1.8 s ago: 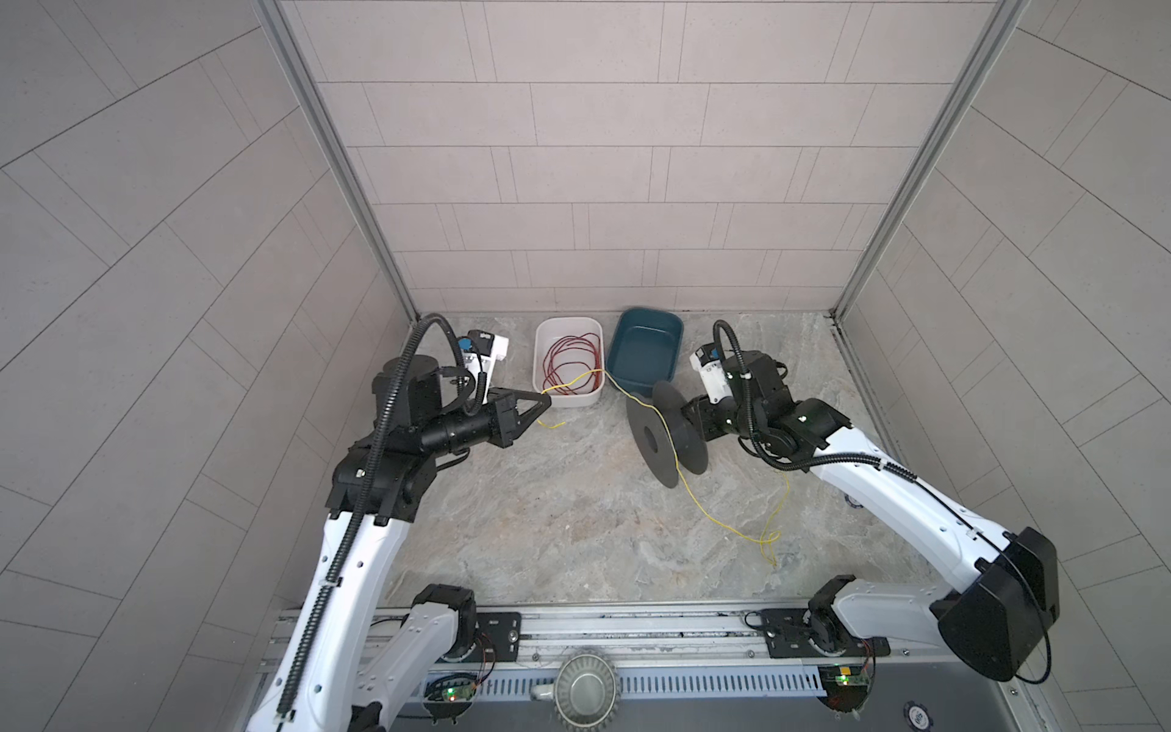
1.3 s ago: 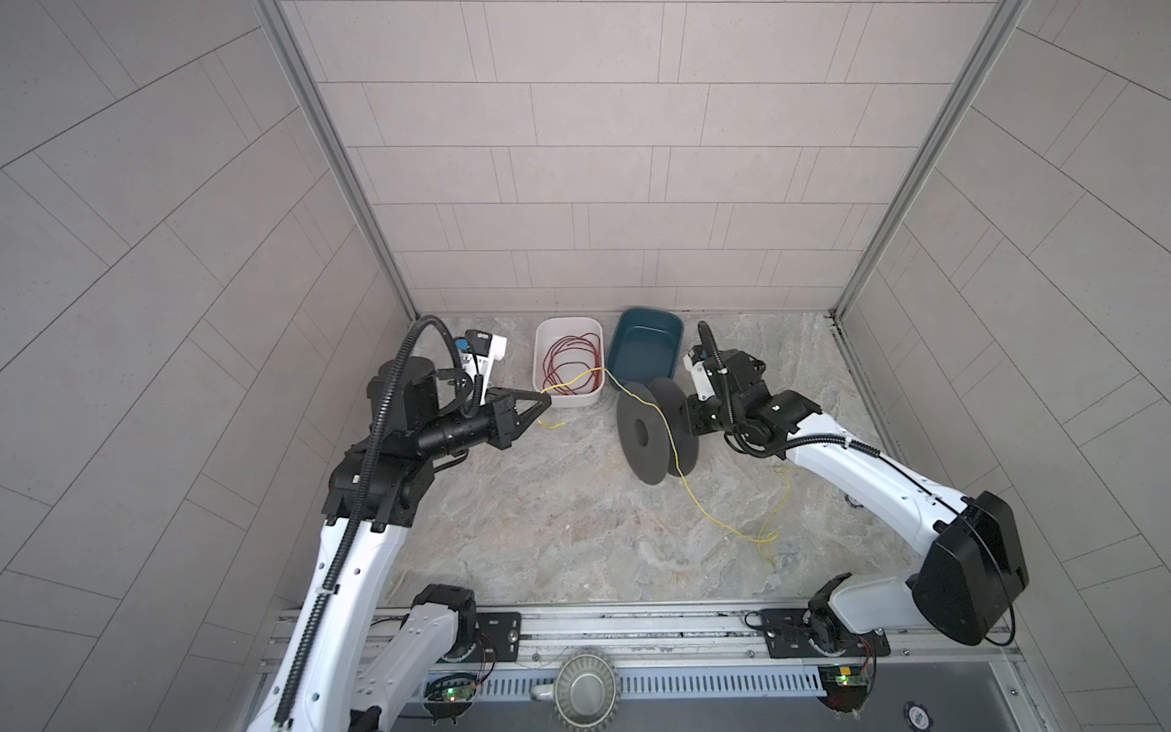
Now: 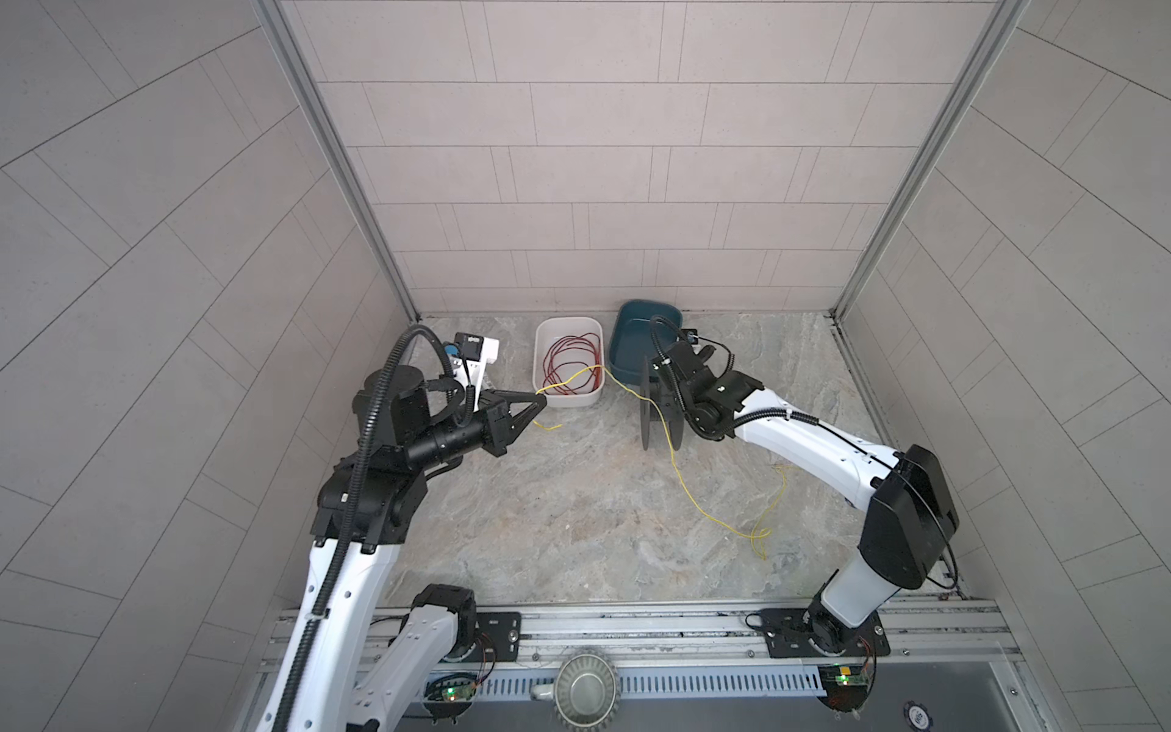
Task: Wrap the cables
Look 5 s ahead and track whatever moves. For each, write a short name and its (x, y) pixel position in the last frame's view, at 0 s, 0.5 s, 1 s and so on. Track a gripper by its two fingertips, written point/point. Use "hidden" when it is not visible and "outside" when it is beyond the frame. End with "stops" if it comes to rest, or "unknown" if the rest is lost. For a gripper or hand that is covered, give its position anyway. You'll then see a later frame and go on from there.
yellow cable: (673, 457) (673, 457) (673, 457) (681, 455) (713, 464) (730, 465) (741, 463) (741, 462) (743, 462) (761, 464) (768, 465)
left gripper: (547, 395)/(547, 403) (547, 395)/(547, 403) (547, 395)/(547, 403) (556, 386)/(556, 394) (599, 386)/(599, 393) (623, 372)/(623, 380) (641, 355)/(641, 362) (645, 347)/(645, 354) (644, 344)/(644, 351) (635, 350)/(633, 361) (643, 362)/(641, 376)
right gripper: (668, 375)/(675, 382) (666, 374)/(675, 381) (661, 372)/(666, 388) (675, 357)/(678, 377) (677, 380)/(682, 389) (678, 377)/(683, 385) (679, 366)/(684, 374) (687, 368)/(693, 374) (698, 370)/(704, 375) (714, 362)/(720, 368) (725, 358)/(730, 363)

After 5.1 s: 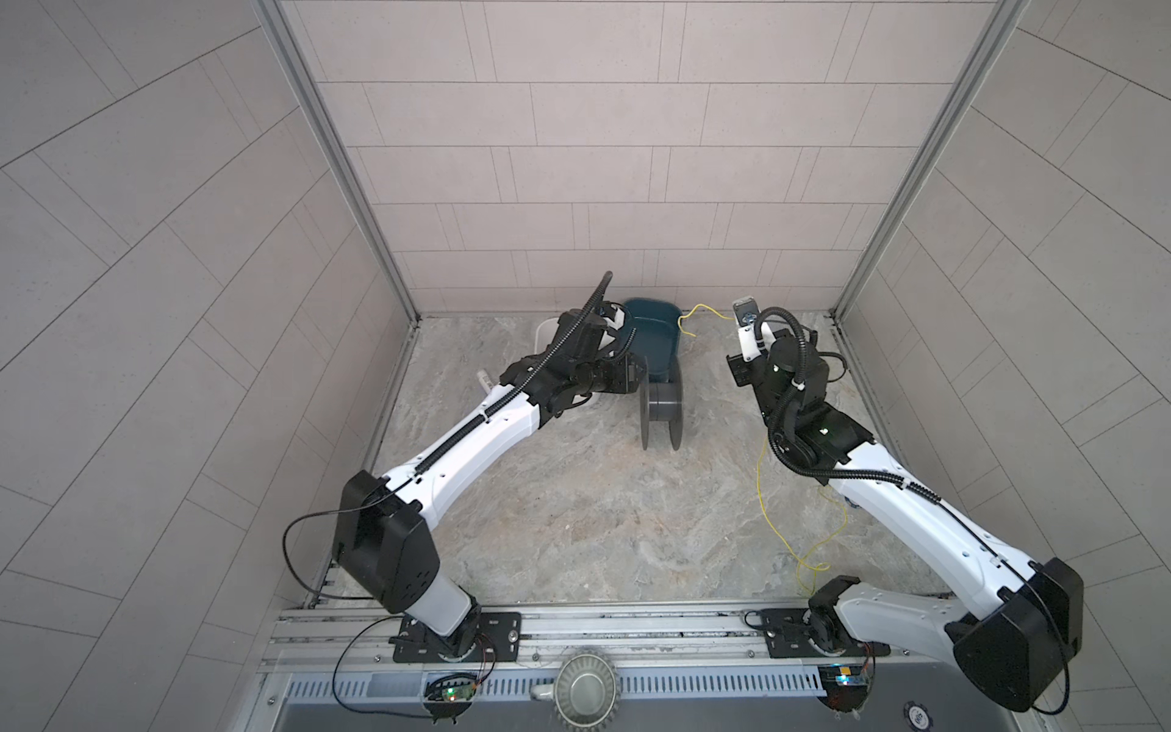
dark grey spool: (662, 403) (662, 403) (647, 408) (627, 416) (608, 423) stops
yellow cable: (768, 465) (772, 468) (765, 471) (753, 471) (741, 472) (736, 479) (732, 487) (728, 492) stops
left gripper: (646, 364)/(644, 379) (655, 381)/(651, 393) (642, 387)/(637, 398) (626, 393)/(620, 402) (609, 399)/(602, 406) (603, 398)/(596, 408) (597, 396)/(590, 409) (594, 395)/(587, 410) (600, 394)/(593, 407) stops
right gripper: (726, 357)/(732, 362) (734, 362)/(739, 366) (723, 367)/(729, 371) (708, 371)/(714, 376) (693, 375)/(699, 381) (678, 389)/(684, 394) (663, 403)/(669, 408) (651, 413)/(656, 419) stops

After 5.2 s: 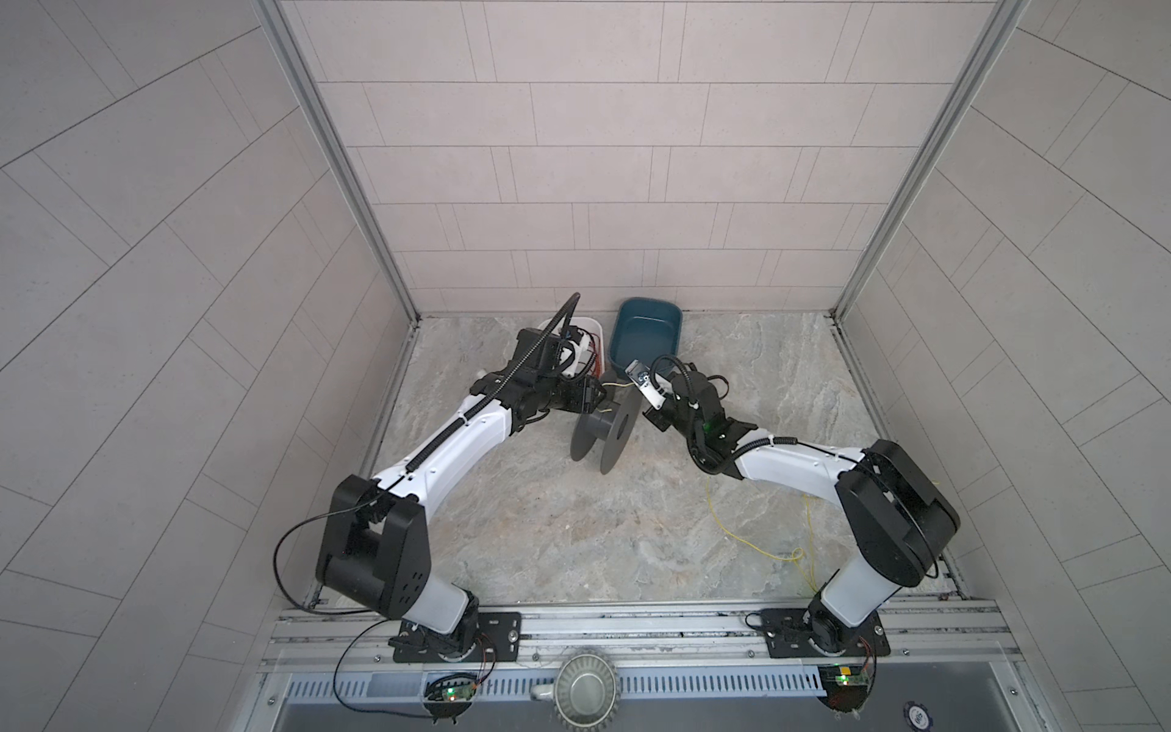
dark grey spool: (608, 423) (608, 423) (604, 416) (604, 405) (590, 382) (580, 369) (578, 362) (580, 350) (584, 329) (568, 314) (547, 314)
yellow cable: (725, 494) (723, 494) (720, 486) (715, 475) (698, 449) (686, 436) (681, 427) (681, 404) (676, 385) (662, 388) (644, 401)
left gripper: (608, 392)/(598, 403) (606, 393)/(597, 403) (600, 385)/(592, 394) (595, 371)/(587, 382) (579, 347)/(573, 359) (567, 334)/(562, 347) (562, 328)/(559, 341) (556, 318)/(554, 331) (548, 300)/(547, 311) (527, 290)/(529, 301) (508, 291)/(512, 301)
right gripper: (642, 412)/(648, 417) (640, 412)/(646, 417) (642, 399)/(648, 407) (643, 381)/(650, 392) (662, 359)/(669, 373) (663, 379)/(669, 389) (657, 389)/(661, 396) (657, 364)/(661, 371) (653, 355)/(657, 362) (641, 369)/(644, 376) (620, 386)/(624, 393)

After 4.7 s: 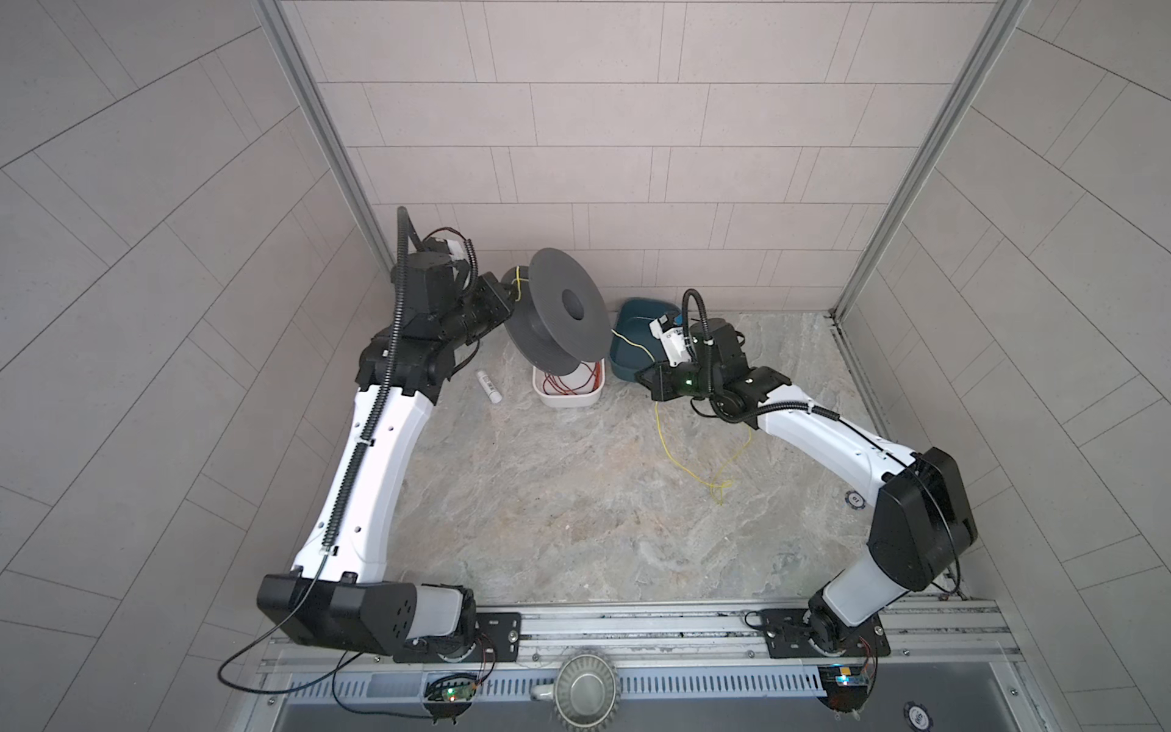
dark grey spool: (556, 311) (542, 317) (546, 313) (550, 313) (551, 308) (546, 302) (536, 294) (529, 284) (525, 285) (514, 289) (525, 314)
yellow cable: (655, 393) (637, 406) (637, 405) (637, 408) (623, 416) (608, 418) (601, 407) (597, 392) (597, 392) (585, 393) (592, 416)
left gripper: (514, 289)/(518, 300) (503, 293)/(509, 302) (507, 289)/(513, 298) (510, 286)/(514, 297) (509, 283)/(513, 294) (504, 279)/(509, 290) (495, 275)/(500, 286) (489, 267)/(494, 278) (487, 269)/(492, 280) (483, 274)/(490, 284) (504, 293)/(512, 300)
right gripper: (635, 375)/(639, 382) (609, 393)/(615, 401) (609, 393)/(613, 400) (608, 400)/(611, 407) (589, 410)/(592, 416) (577, 419)/(581, 425) (578, 428)/(581, 434) (584, 445)/(587, 452) (600, 439)/(604, 445) (585, 428)/(589, 436) (573, 404)/(578, 411)

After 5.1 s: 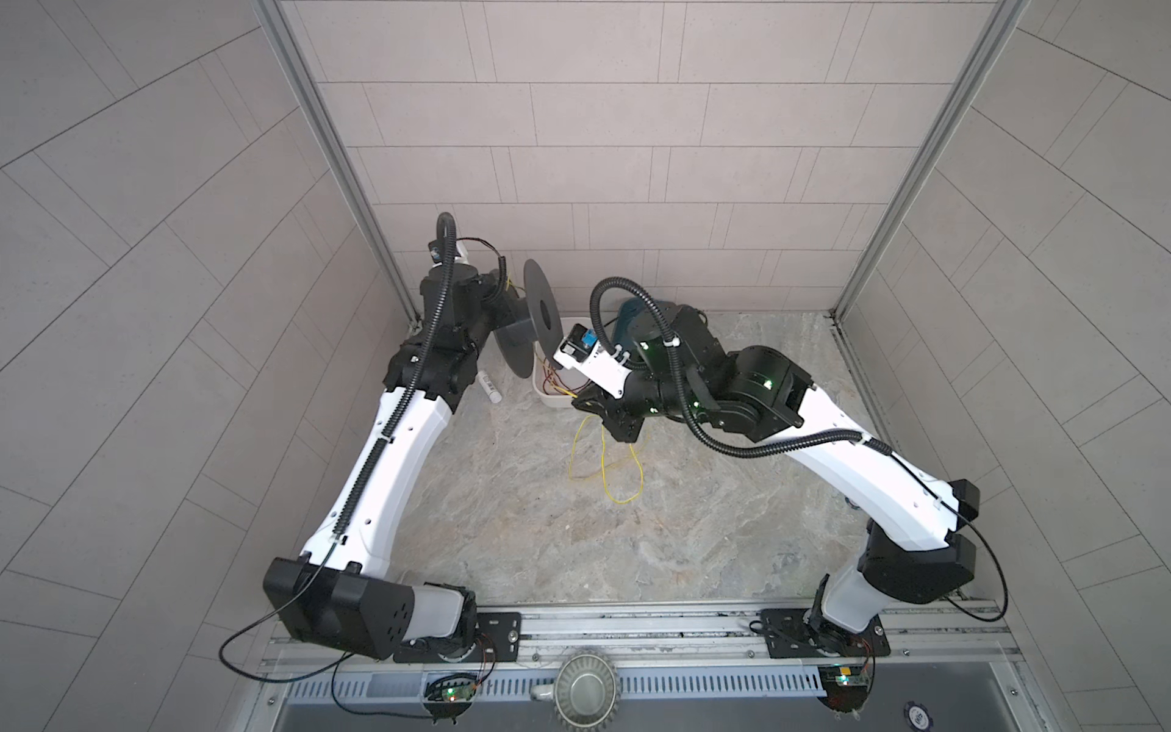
dark grey spool: (527, 318) (539, 334) (553, 346) (569, 355) (574, 359) (576, 353) (576, 329) (567, 313) (564, 314) (554, 318) (545, 318)
yellow cable: (593, 421) (598, 416) (610, 394) (626, 361) (631, 371) (629, 395) (628, 366) (623, 343) (623, 349) (628, 357) (629, 372)
left gripper: (509, 296)/(516, 304) (528, 312)/(536, 318) (545, 325)/(549, 332) (560, 335)/(558, 346) (564, 339)/(560, 350) (558, 329)/(556, 340) (554, 305)/(552, 316) (542, 291)/(541, 302) (537, 292)/(537, 303) (523, 295)/(524, 306) (509, 295)/(511, 306)
right gripper: (571, 399)/(576, 406) (572, 356)/(576, 363) (594, 310)/(597, 318) (629, 264)/(631, 271) (639, 280)/(640, 287) (642, 317)/(646, 324) (639, 330)/(643, 337) (646, 333)/(650, 342) (665, 344)/(668, 353) (677, 353)/(681, 361) (674, 368)/(678, 375)

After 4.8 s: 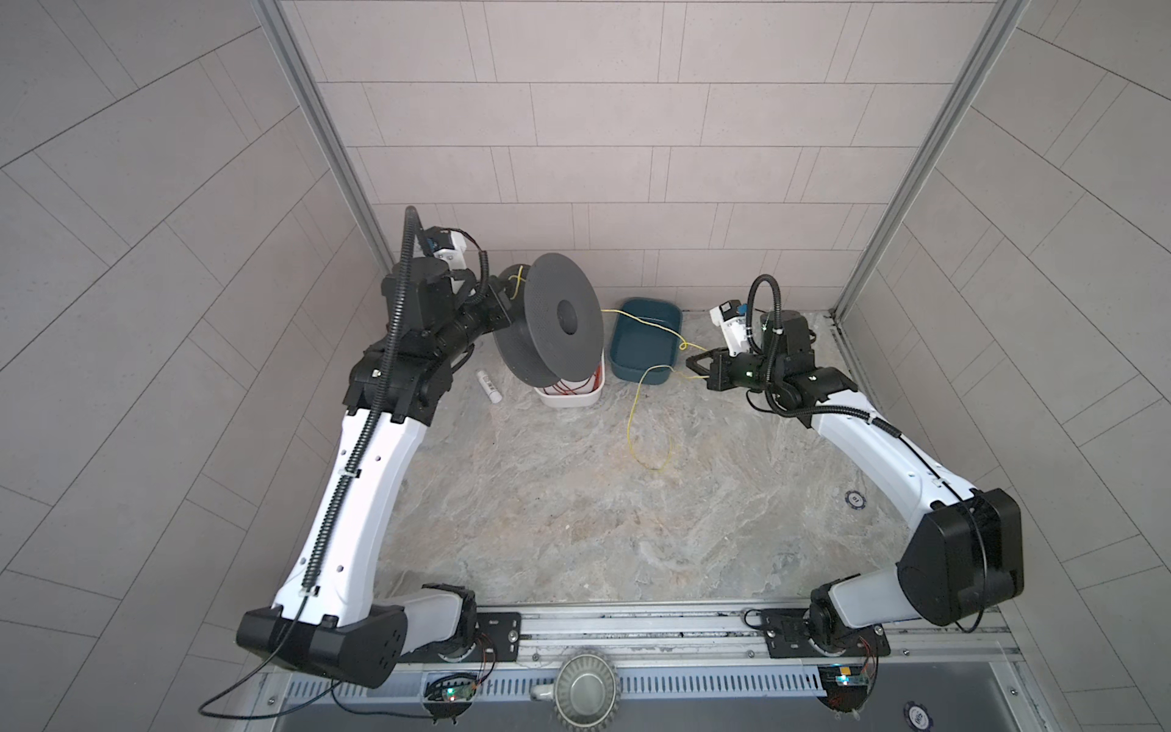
dark grey spool: (549, 320) (538, 313) (526, 306) (532, 310) (539, 318) (556, 337) (584, 364) (590, 362) (595, 361) (591, 368) (591, 371)
yellow cable: (631, 362) (624, 386) (616, 406) (592, 414) (579, 415) (585, 393) (593, 375) (595, 368) (598, 362) (607, 361) (629, 376)
left gripper: (514, 296)/(516, 307) (500, 293)/(504, 304) (487, 288)/(493, 299) (504, 291)/(510, 299) (524, 298)/(531, 305) (551, 315)/(556, 323) (585, 333)/(584, 344) (587, 331)/(583, 342) stops
right gripper: (684, 359)/(688, 366) (658, 382)/(662, 389) (630, 404)/(635, 409) (600, 415)/(605, 423) (580, 414)/(585, 423) (585, 382)/(590, 390) (604, 348)/(609, 355) (623, 335)/(629, 344) (643, 326)/(648, 335) stops

